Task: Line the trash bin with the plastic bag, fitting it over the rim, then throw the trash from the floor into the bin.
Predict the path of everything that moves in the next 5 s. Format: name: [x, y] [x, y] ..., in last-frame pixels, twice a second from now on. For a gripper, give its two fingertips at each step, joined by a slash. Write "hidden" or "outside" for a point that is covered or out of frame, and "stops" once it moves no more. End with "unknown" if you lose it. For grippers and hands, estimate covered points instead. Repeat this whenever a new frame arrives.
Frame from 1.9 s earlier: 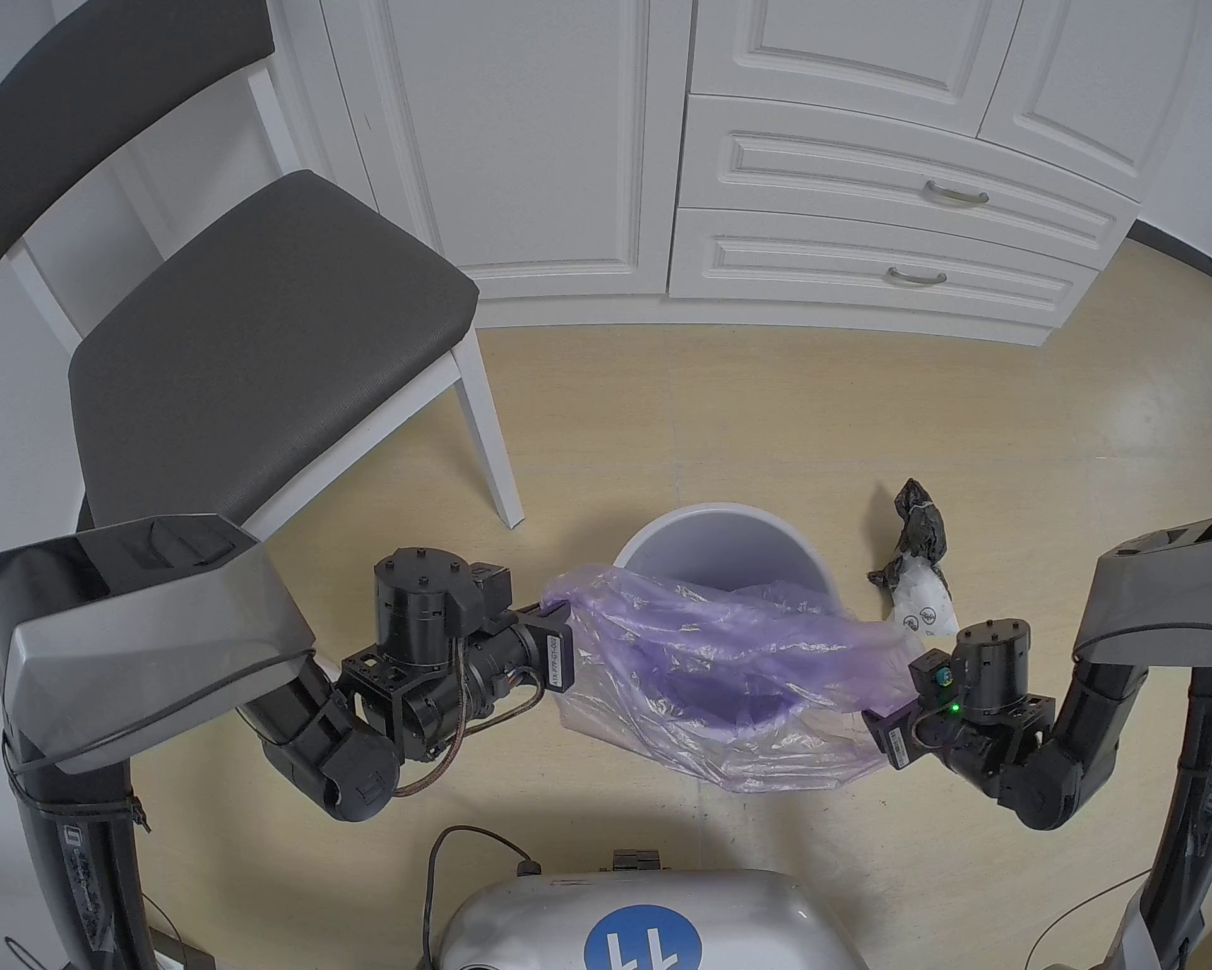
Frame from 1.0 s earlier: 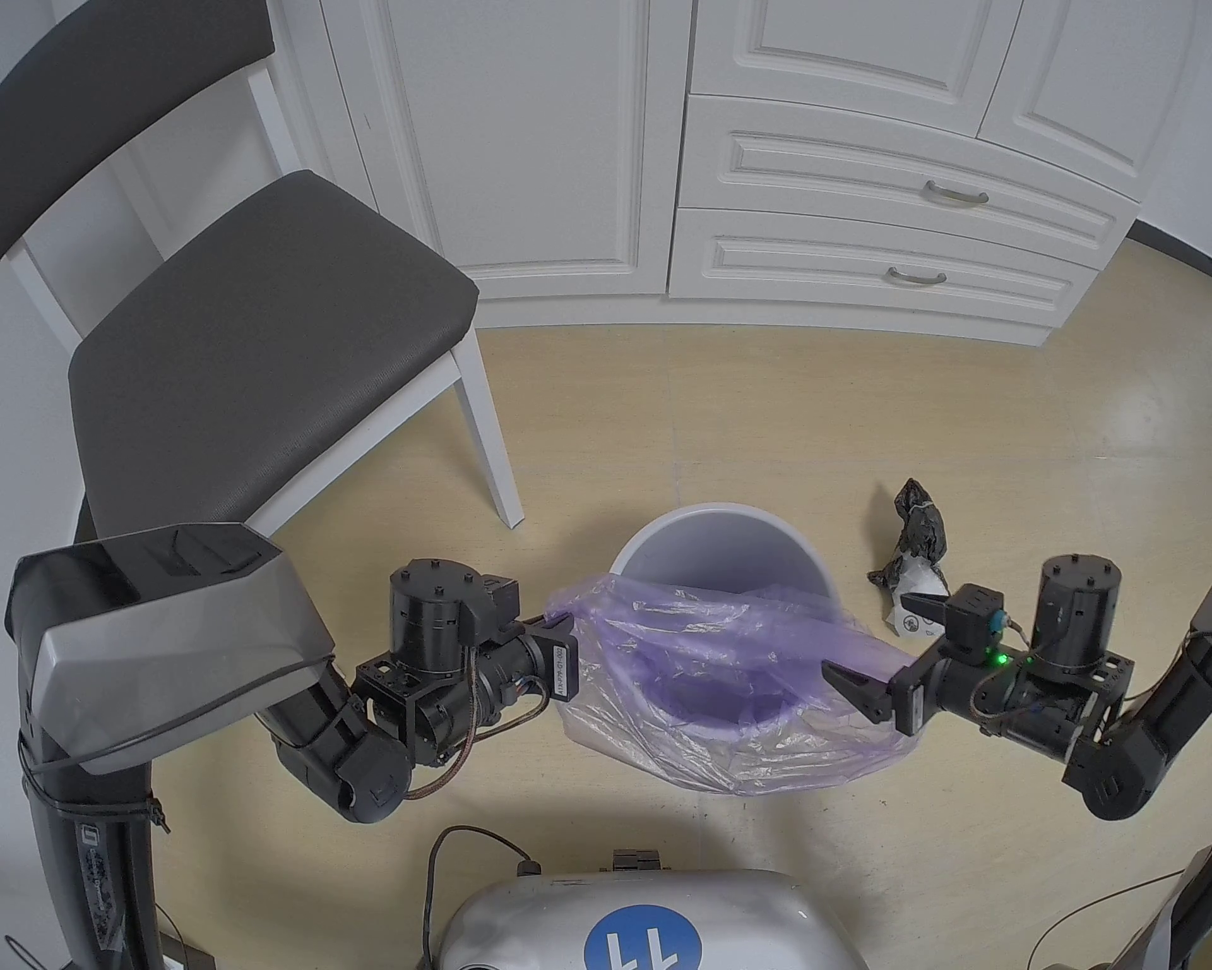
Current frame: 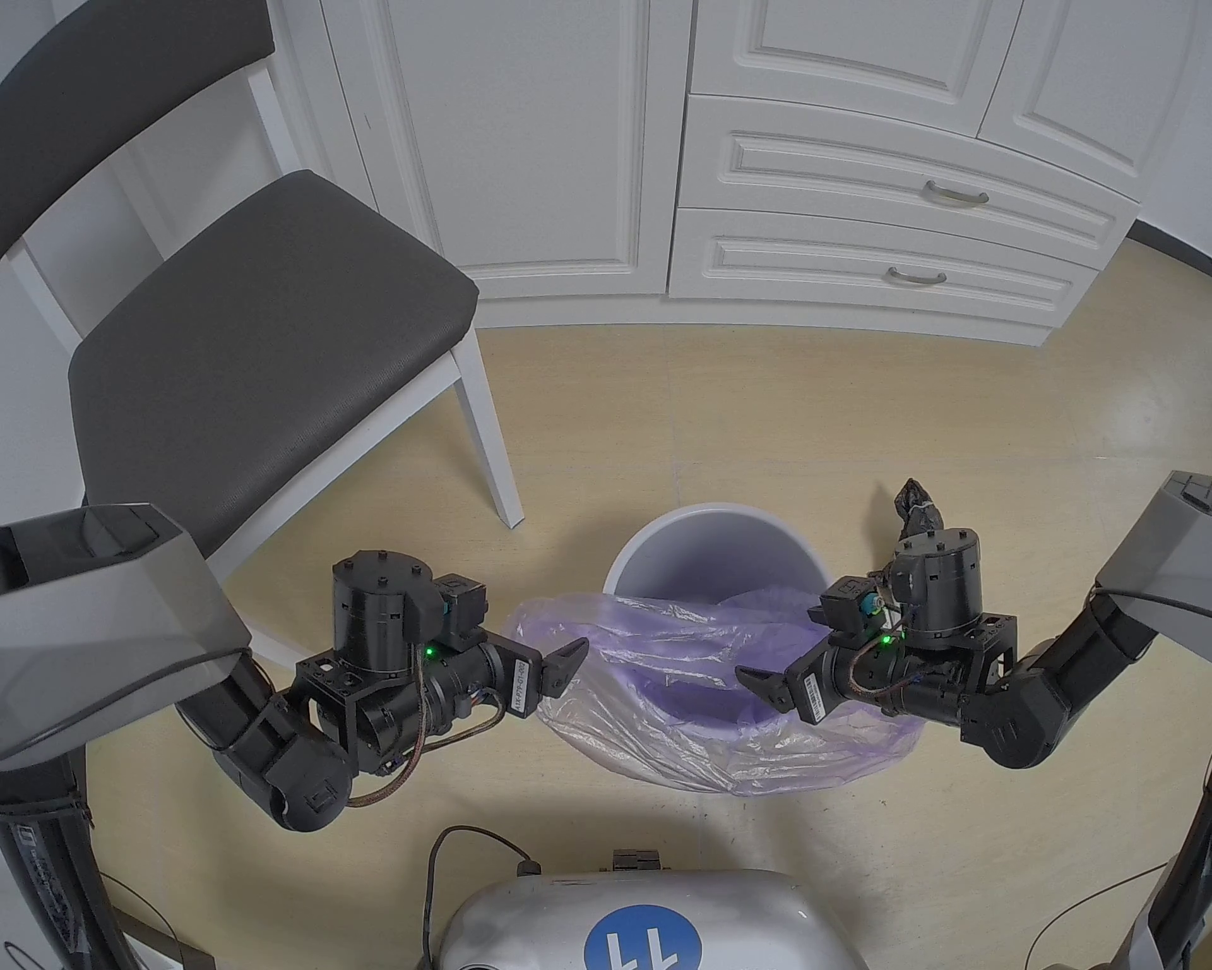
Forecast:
translucent purple plastic bag: [727, 688] [724, 655] [720, 612] [730, 604] [734, 601] [734, 613] stops
robot's left gripper: [488, 613]/[583, 649] [486, 598]/[582, 631] [486, 564]/[585, 591] [489, 557]/[589, 582] [493, 561]/[593, 587] [495, 564]/[595, 590] [495, 565]/[594, 591] [497, 565]/[597, 592] [494, 563]/[599, 593] [472, 564]/[588, 599] [484, 529]/[603, 561]
robot's right gripper: [742, 672]/[810, 616] [777, 593]/[781, 591] [765, 487]/[769, 487] [781, 483]/[785, 483] [787, 481]/[791, 482] [751, 506]/[832, 508] [760, 506]/[846, 501] [770, 532]/[858, 518] [794, 543]/[884, 526] [816, 552]/[908, 533] [816, 526]/[907, 511]

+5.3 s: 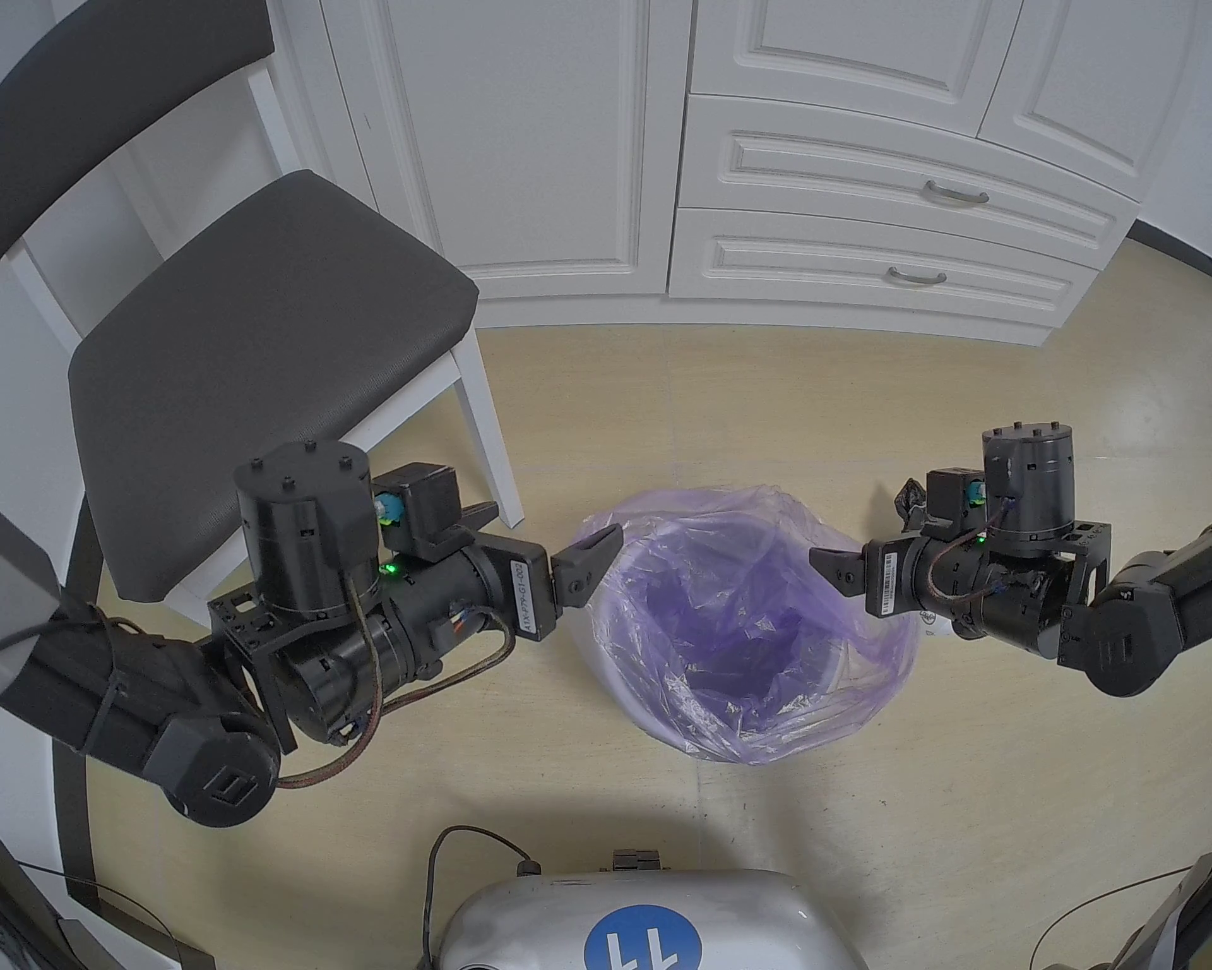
robot's left gripper: [498, 517]/[616, 538] [521, 539]/[634, 552] [552, 503]/[655, 504] [559, 534]/[653, 544] [531, 514]/[617, 514] [511, 553]/[594, 551] [499, 535]/[587, 532] [488, 583]/[579, 588] [473, 640]/[562, 660] [472, 650]/[561, 672] [540, 558]/[641, 582]
robot's right gripper: [816, 556]/[907, 540] [820, 546]/[907, 548] [818, 553]/[906, 552] [847, 588]/[929, 578] [853, 548]/[927, 555] [856, 582]/[928, 586] [864, 574]/[942, 569] [785, 659]/[871, 630] [730, 777]/[817, 726] [728, 814]/[811, 758] [784, 714]/[873, 664]

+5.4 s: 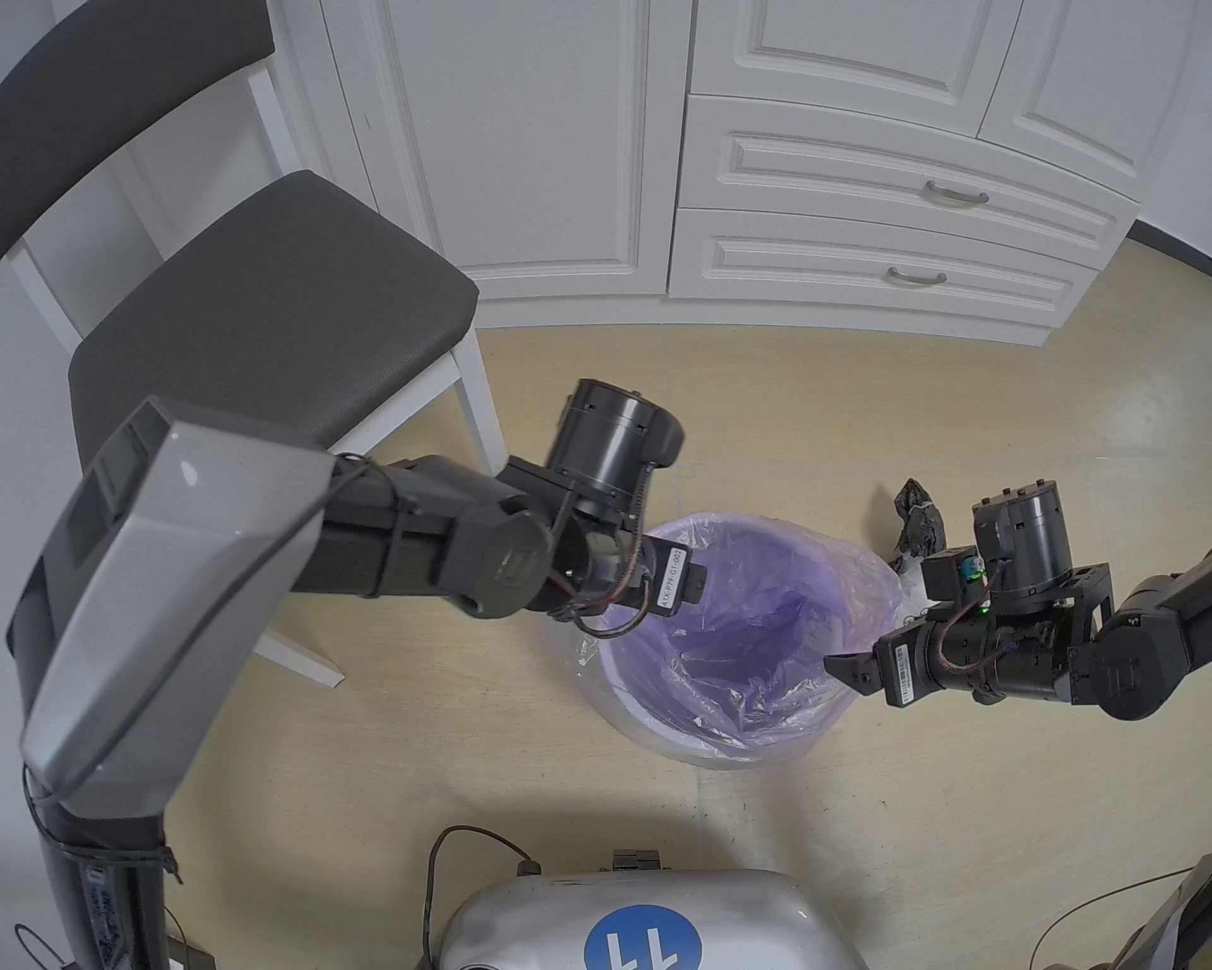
robot's left gripper: [588, 557]/[693, 585] [589, 597]/[685, 635] [542, 643]/[638, 692] [519, 717]/[616, 768] [511, 716]/[605, 761] [515, 709]/[609, 749] [497, 706]/[594, 747] [498, 734]/[594, 778] [508, 723]/[608, 763] [507, 719]/[608, 759] [507, 717]/[606, 753]
robot's right gripper: [831, 663]/[916, 625] [850, 657]/[933, 619] [851, 671]/[933, 629] [835, 703]/[914, 659] [804, 707]/[880, 671] [812, 696]/[889, 661] [843, 734]/[920, 688] [847, 759]/[922, 712] [859, 663]/[940, 639] [862, 689]/[939, 663] [827, 733]/[902, 709]

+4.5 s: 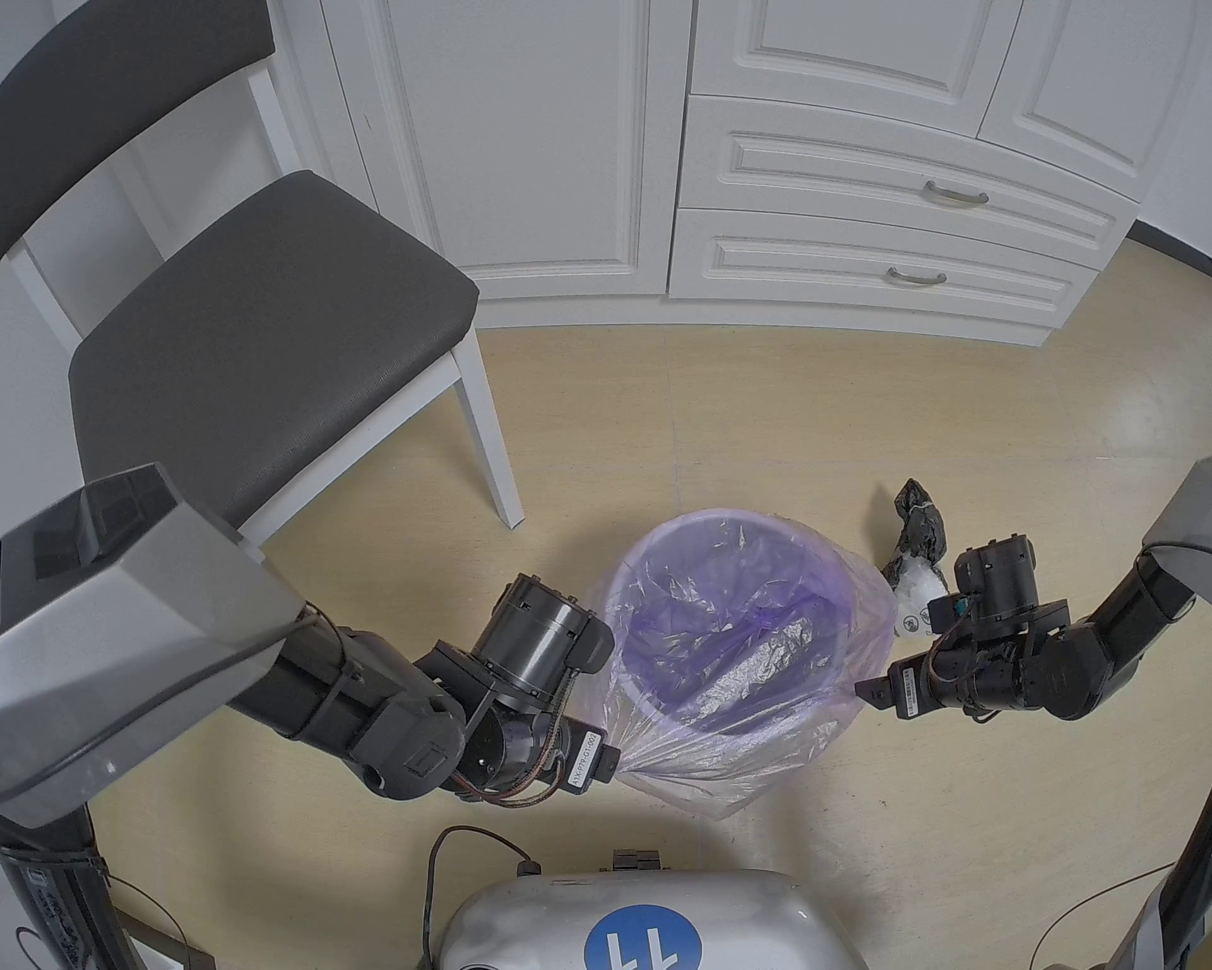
robot's left gripper: [507, 719]/[608, 759] [507, 717]/[606, 753] [492, 702]/[586, 728] [475, 689]/[573, 716] [488, 633]/[586, 652] [505, 611]/[594, 617] [489, 605]/[579, 610] [462, 613]/[560, 622] [435, 605]/[536, 615] [413, 601]/[513, 607] [405, 602]/[502, 605]
robot's right gripper: [862, 689]/[939, 663] [827, 733]/[902, 709] [838, 719]/[913, 696] [889, 662]/[962, 641] [843, 643]/[913, 646] [825, 662]/[892, 667] [852, 642]/[922, 642] [899, 610]/[903, 610] [772, 641]/[776, 641] [700, 641]/[704, 641] [686, 651]/[690, 651]

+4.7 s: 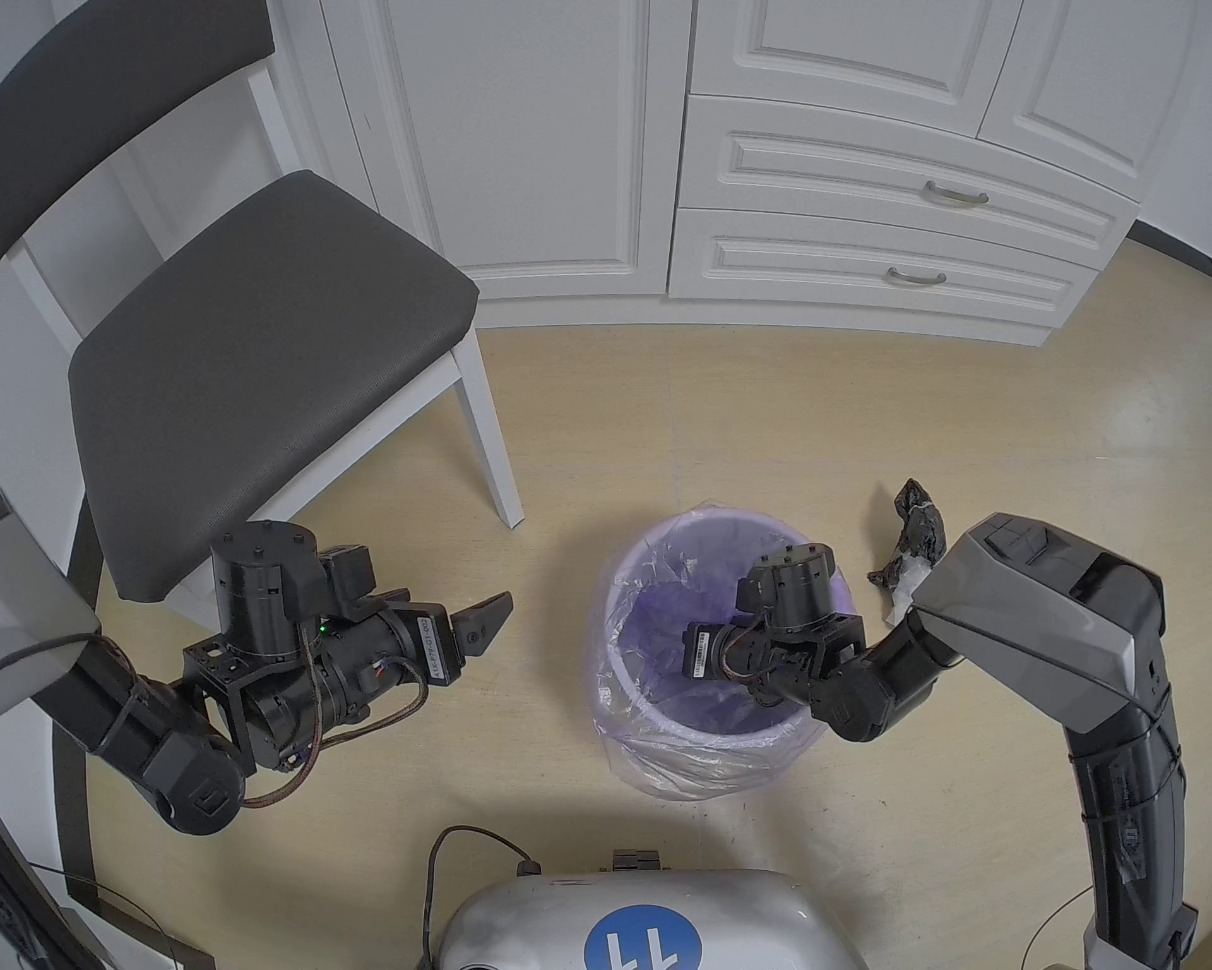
robot's right gripper: [687, 638]/[690, 638] [684, 653]/[687, 653] [676, 658]/[679, 659] [676, 657]/[679, 657] [677, 634]/[722, 635] [686, 583]/[770, 582] [833, 538]/[906, 523] [855, 597]/[919, 574] [831, 558]/[896, 552] [794, 530]/[859, 540] [819, 516]/[884, 528]

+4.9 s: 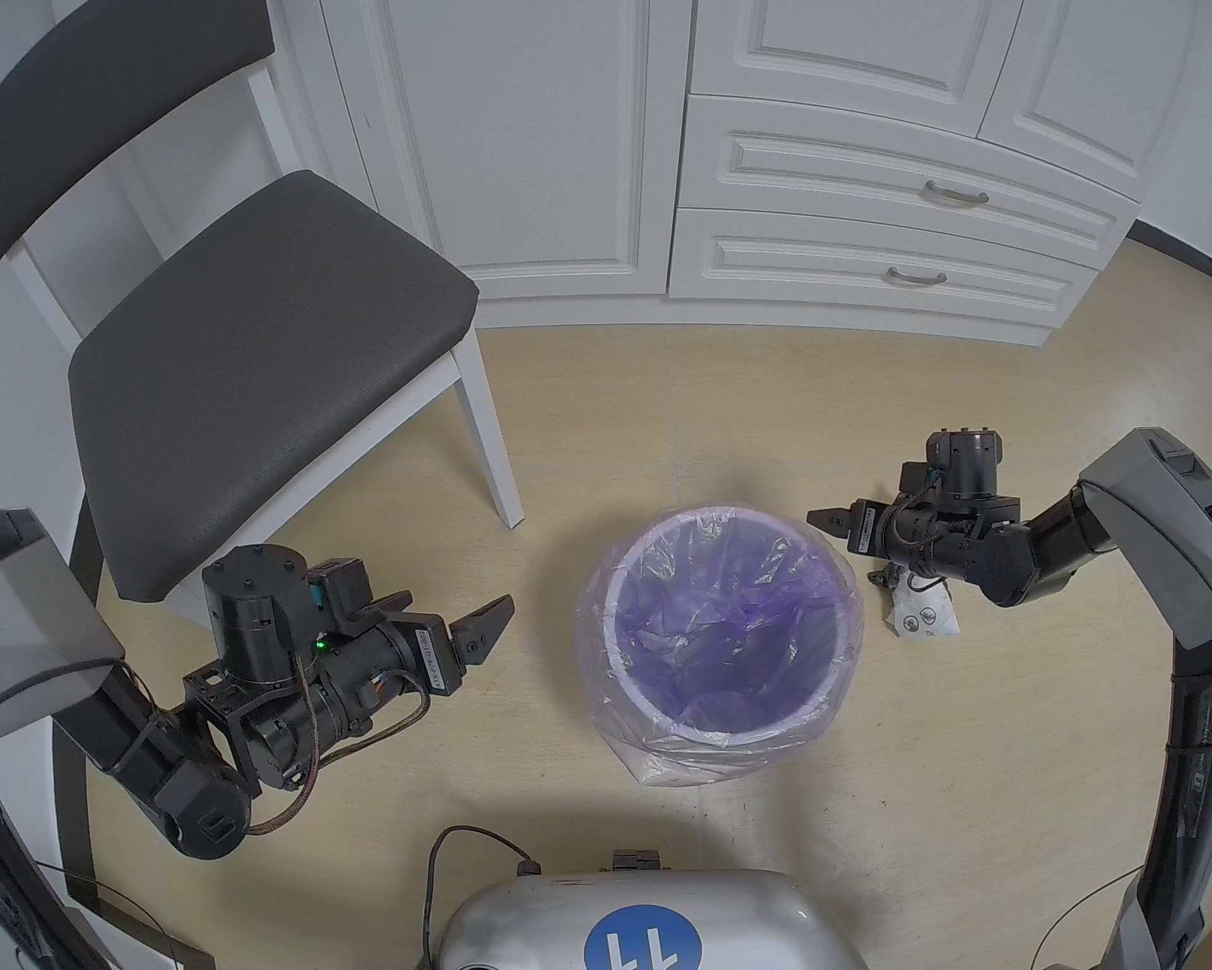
translucent purple plastic bag: [720, 642] [720, 642] [720, 641] [721, 639] [721, 637] [729, 630] [741, 618] stops
round white trash bin: [725, 627] [725, 627] [725, 627] [725, 627] [725, 627] [732, 621] [743, 610] stops
robot's left gripper: [411, 604]/[507, 608] [418, 615]/[515, 621] [442, 622]/[531, 669] [510, 670]/[566, 741] [588, 658]/[636, 735] [623, 627]/[671, 707] [643, 667]/[646, 671] [629, 651]/[632, 655] [619, 674]/[621, 677] [617, 673]/[620, 676] [573, 656]/[623, 714]
robot's right gripper: [811, 520]/[876, 532] [839, 517]/[906, 523] [855, 523]/[925, 522] [858, 533]/[927, 526] [869, 522]/[938, 517] [872, 519]/[941, 514] [873, 519]/[941, 514] [870, 525]/[939, 519] [869, 531]/[937, 524] stops

